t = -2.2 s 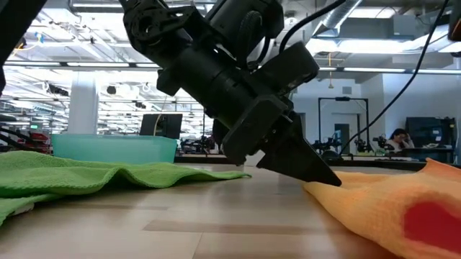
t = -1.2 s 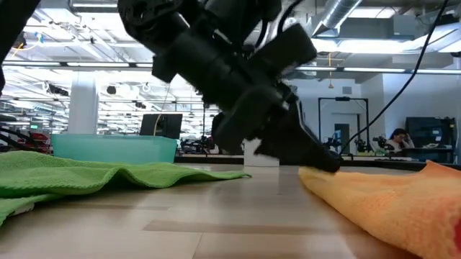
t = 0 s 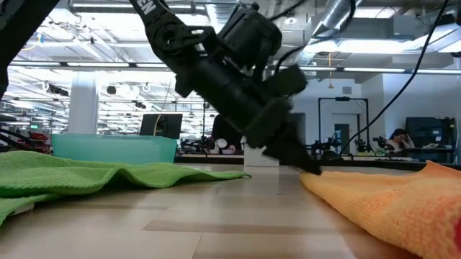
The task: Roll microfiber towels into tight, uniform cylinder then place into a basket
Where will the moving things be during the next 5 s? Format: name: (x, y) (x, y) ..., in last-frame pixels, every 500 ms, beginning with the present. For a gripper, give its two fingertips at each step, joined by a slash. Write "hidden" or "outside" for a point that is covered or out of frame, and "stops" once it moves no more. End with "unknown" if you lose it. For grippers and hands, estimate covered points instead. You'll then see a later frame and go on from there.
orange microfiber towel: (401, 201) (384, 191) (375, 185) (375, 184) (375, 184) (375, 184) (375, 184) (375, 184) (376, 184) (377, 181) (378, 174)
robot's left gripper: (318, 171)/(322, 173) (294, 172)/(299, 176) (283, 165)/(289, 167) (284, 79)/(287, 80) (257, 33)/(254, 37) (239, 47)/(229, 47) (278, 120)/(260, 139) (307, 169)/(292, 189) (308, 180)/(295, 199) (307, 178)/(296, 198) (305, 183)/(304, 185)
robot's right gripper: outside outside outside outside (414, 28)/(403, 39) outside/(448, 38) outside outside outside outside outside

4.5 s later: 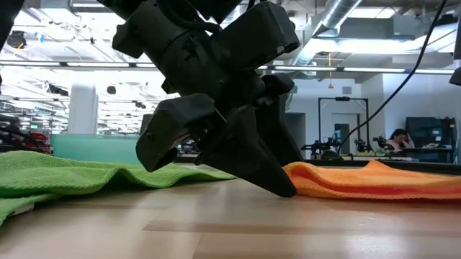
orange microfiber towel: (377, 181) (378, 174) (380, 166) (371, 143) (364, 125) (363, 129) (366, 145) (369, 161) (380, 171) (379, 171) (376, 176)
robot's left gripper: (307, 178)/(296, 198) (305, 183)/(304, 185) (287, 182)/(287, 182) (257, 137)/(257, 137) (233, 67)/(233, 67) (275, 112)/(275, 112) (288, 128)/(288, 128) (283, 132)/(283, 132) (271, 137)/(269, 138) (313, 138)/(309, 138) (322, 152)/(318, 153)

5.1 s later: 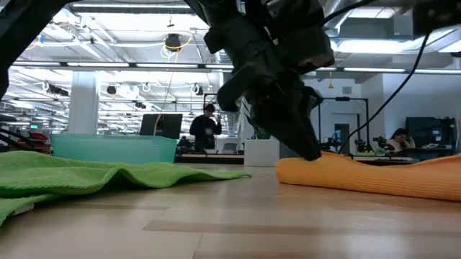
orange microfiber towel: (376, 177) (376, 177) (376, 177) (375, 177) (375, 176) (375, 176) (375, 176) (373, 176) (363, 175) (350, 173) (350, 173)
robot's left gripper: (321, 155)/(317, 157) (305, 111)/(300, 109) (301, 85)/(299, 84) (305, 145)/(306, 146) (287, 173)/(287, 174) (281, 138)/(281, 138) (208, 87)/(205, 87) (187, 128)/(183, 129) (188, 127)/(185, 128) (218, 96)/(216, 96) (267, 98)/(268, 98)
robot's right gripper: outside (428, 109)/(427, 110) (388, 123)/(388, 121) (342, 70)/(347, 74) (345, 87)/(350, 89) (339, 92)/(344, 96) (319, 127)/(324, 128) (317, 165)/(320, 164) (305, 169)/(309, 169) (302, 141)/(305, 141) (317, 88)/(320, 89)

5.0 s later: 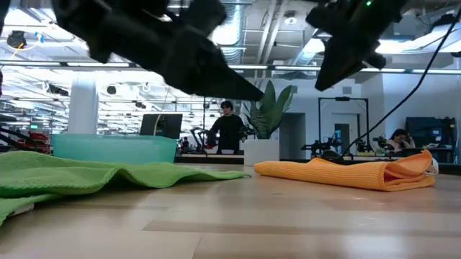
orange microfiber towel: (350, 173) (350, 173) (350, 173) (348, 176) (314, 180) (306, 181) (306, 181) (306, 181) (310, 181) (321, 181) (323, 181)
robot's left gripper: (267, 98)/(268, 98) (320, 124)/(323, 125) (345, 160)/(349, 163) (324, 193)/(323, 198) (262, 164)/(252, 168) (208, 139)/(195, 143) (237, 137)/(231, 141) (241, 164)/(235, 169) (232, 178)/(225, 183) (235, 176)/(229, 181) (231, 104)/(227, 108)
robot's right gripper: (317, 88)/(320, 89) (317, 86)/(320, 87) (317, 85)/(320, 87) (317, 86)/(320, 87) (317, 86)/(320, 87) (324, 82)/(326, 84) (331, 114)/(331, 116) (347, 166)/(345, 167) (371, 179)/(367, 180) (394, 191)/(391, 191) (369, 95)/(365, 99)

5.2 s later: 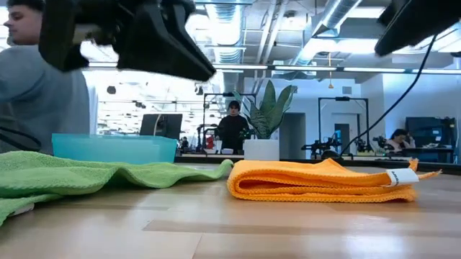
orange microfiber towel: (323, 181) (323, 181) (323, 181) (323, 181) (323, 181) (323, 181) (323, 181) (330, 182) (340, 182) (343, 183) (335, 185)
robot's left gripper: (219, 74)/(215, 77) (214, 60)/(210, 63) (207, 73)/(196, 74) (220, 109)/(202, 118) (269, 139)/(255, 157) (271, 172)/(259, 195) (264, 180)/(256, 199) (261, 182)/(253, 201) (257, 196)/(256, 197) (246, 161)/(245, 159) (216, 178)/(215, 177)
robot's right gripper: (382, 49)/(377, 53) (418, 44)/(411, 46) (421, 75)/(413, 77) (428, 79)/(415, 83) (440, 93)/(394, 97) (422, 97)/(382, 99) (428, 196)/(386, 176) (390, 201)/(368, 187) (401, 201)/(398, 200) outside (448, 193)/(443, 194)

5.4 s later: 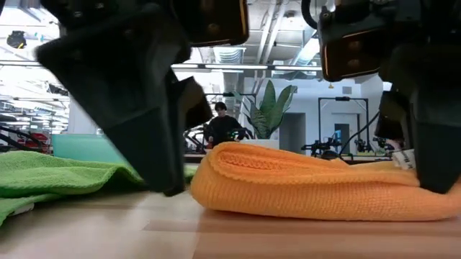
robot's left gripper: (188, 193)/(180, 190) (142, 193)/(115, 192) (230, 191)/(223, 192) (259, 177)/(259, 178) (238, 183)/(238, 184) (242, 152)/(241, 153) (242, 173)/(241, 174) (233, 197)/(233, 198) (239, 195)/(239, 196) stops
robot's right gripper: (426, 186)/(424, 188) (401, 182)/(400, 184) (397, 181)/(396, 183) (401, 183)/(401, 184) (393, 188)/(392, 190) (395, 189)/(395, 191) (396, 189)/(395, 191) (397, 187)/(396, 194) (408, 185)/(404, 199) (403, 74)/(391, 100) (407, 134)/(385, 148)

